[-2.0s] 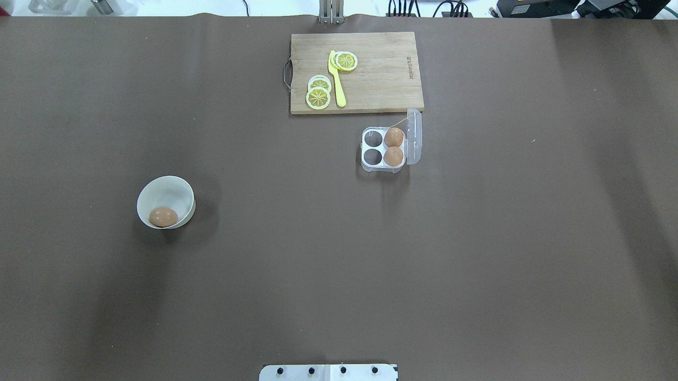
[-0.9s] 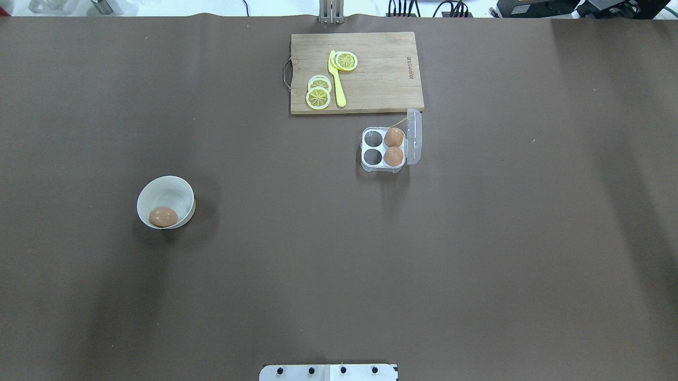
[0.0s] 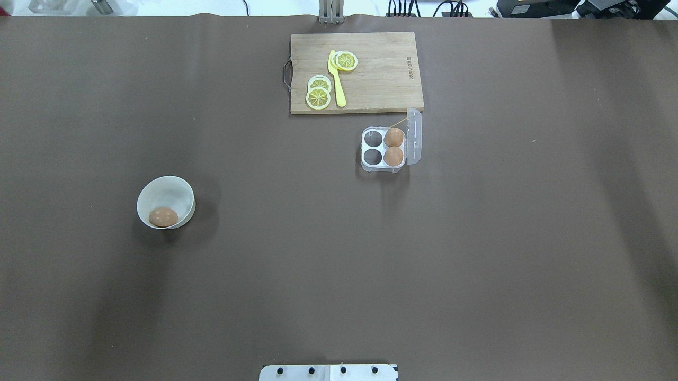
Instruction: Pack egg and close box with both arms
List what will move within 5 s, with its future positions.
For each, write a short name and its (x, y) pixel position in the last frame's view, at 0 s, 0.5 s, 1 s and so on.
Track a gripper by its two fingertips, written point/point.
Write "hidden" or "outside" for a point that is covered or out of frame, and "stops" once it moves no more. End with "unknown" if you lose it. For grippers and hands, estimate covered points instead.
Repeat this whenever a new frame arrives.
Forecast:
brown egg: (163, 217) (163, 217) (163, 217) (163, 217) (163, 217) (163, 217) (163, 217) (163, 217) (163, 217) (161, 215) (177, 197)
robot's left gripper: outside outside outside/(23, 143) (130, 149)/(147, 179) (140, 158)/(147, 192) (154, 178)/(158, 211) (160, 188)/(163, 219) (162, 193)/(165, 224) (163, 196)/(165, 226) (162, 205)/(165, 222) (170, 193)/(174, 210)

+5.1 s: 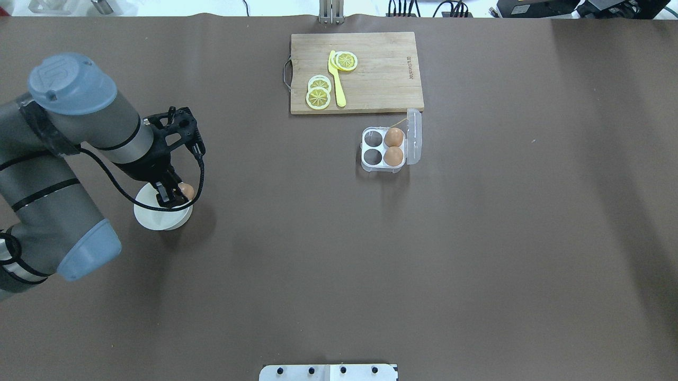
brown egg: (182, 192) (231, 165) (280, 138) (342, 144) (376, 143) (377, 140) (375, 142) (378, 143) (383, 147) (380, 149) (373, 153)
robot's left gripper: (181, 183)/(186, 200) (235, 150)/(245, 164) (296, 133)/(305, 148) (352, 143)/(362, 159) (372, 133)/(383, 149) (369, 134)/(380, 149) (368, 137)/(379, 152) (373, 136)/(384, 150) (377, 141)/(389, 154) (372, 136)/(392, 154) (363, 129)/(393, 153)

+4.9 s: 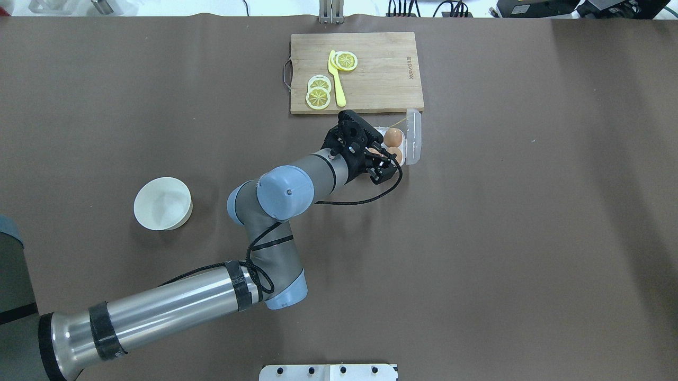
robot's left gripper: (364, 130)/(393, 155) (348, 114)/(380, 128) (252, 86)/(287, 88) (113, 65)/(148, 68) (3, 63)/(35, 62) outside outside outside outside outside outside
robot's right gripper: outside outside (677, 127)/outside (573, 113)/(611, 111) (493, 138)/(512, 137) (462, 146)/(462, 146) (416, 138)/(416, 138) (388, 128)/(388, 128) (479, 94)/(479, 94) (613, 110)/(622, 111) outside

